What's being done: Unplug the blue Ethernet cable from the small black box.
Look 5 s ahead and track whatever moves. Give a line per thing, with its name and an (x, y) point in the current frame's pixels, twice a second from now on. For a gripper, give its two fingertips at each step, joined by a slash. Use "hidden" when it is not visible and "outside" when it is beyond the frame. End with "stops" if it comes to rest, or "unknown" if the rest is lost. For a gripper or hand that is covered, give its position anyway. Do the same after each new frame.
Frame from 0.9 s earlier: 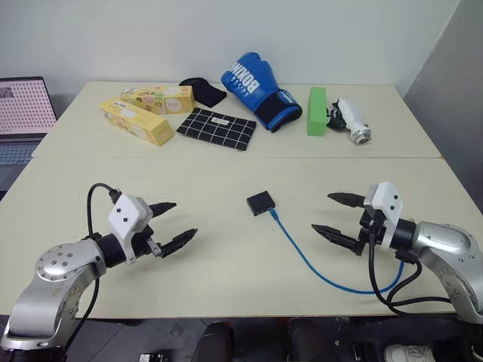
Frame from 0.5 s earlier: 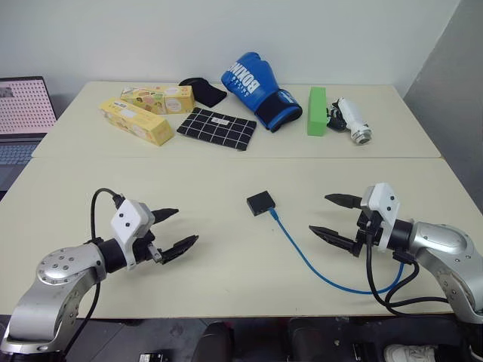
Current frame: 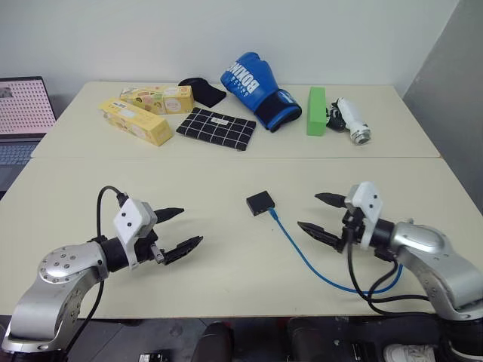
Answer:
small black box: (260, 204) (259, 204) (258, 204) (253, 198) (234, 209) (226, 215) (224, 218) (231, 220) (237, 224) (240, 226) (241, 227)
blue Ethernet cable: (349, 290) (348, 289) (347, 289) (348, 275) (343, 249) (339, 241) (338, 243) (347, 247) (353, 249) (357, 251) (357, 252)
left gripper: (184, 210)/(203, 237) (194, 211)/(209, 242) (204, 212)/(215, 247) (202, 207)/(213, 232) (215, 206)/(226, 224) (221, 210)/(229, 219) (222, 214)/(229, 220) (230, 217)/(235, 223) (238, 222)/(242, 227) (243, 224)/(246, 230) (244, 224)/(247, 230)
right gripper: (315, 195)/(297, 222) (298, 202)/(286, 219) (281, 209)/(274, 216) (274, 197)/(271, 202) (254, 195)/(255, 201) (245, 197)/(248, 204) (246, 196)/(250, 213) (258, 200)/(260, 225) (261, 206)/(258, 226) (262, 210)/(257, 228) (258, 212)/(254, 228)

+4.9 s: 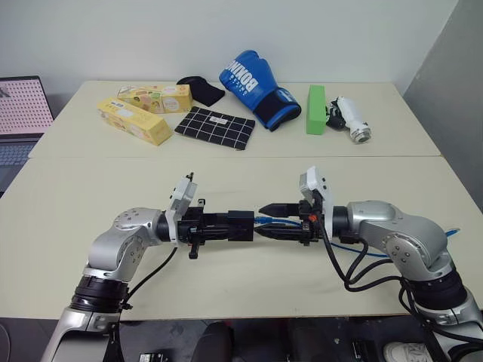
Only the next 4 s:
small black box: (241, 226) (241, 228) (241, 232) (232, 235) (225, 232) (207, 210) (168, 180) (155, 182) (158, 181)
blue Ethernet cable: (357, 251) (357, 253) (357, 257) (364, 256) (370, 250) (371, 244) stops
left gripper: (244, 224)/(247, 230) (244, 226)/(247, 232) (244, 231)/(246, 238) (235, 233)/(238, 239) (227, 230)/(232, 236) (207, 207)/(214, 213) (165, 175)/(176, 180) (143, 183)/(165, 186) (130, 205)/(154, 214)
right gripper: (258, 210)/(254, 228) (258, 217)/(255, 228) (258, 224)/(256, 231) (275, 206)/(273, 212) (294, 182)/(291, 186) (285, 177)/(280, 190) (260, 177)/(252, 205) (259, 180)/(250, 207) (294, 182)/(283, 205)

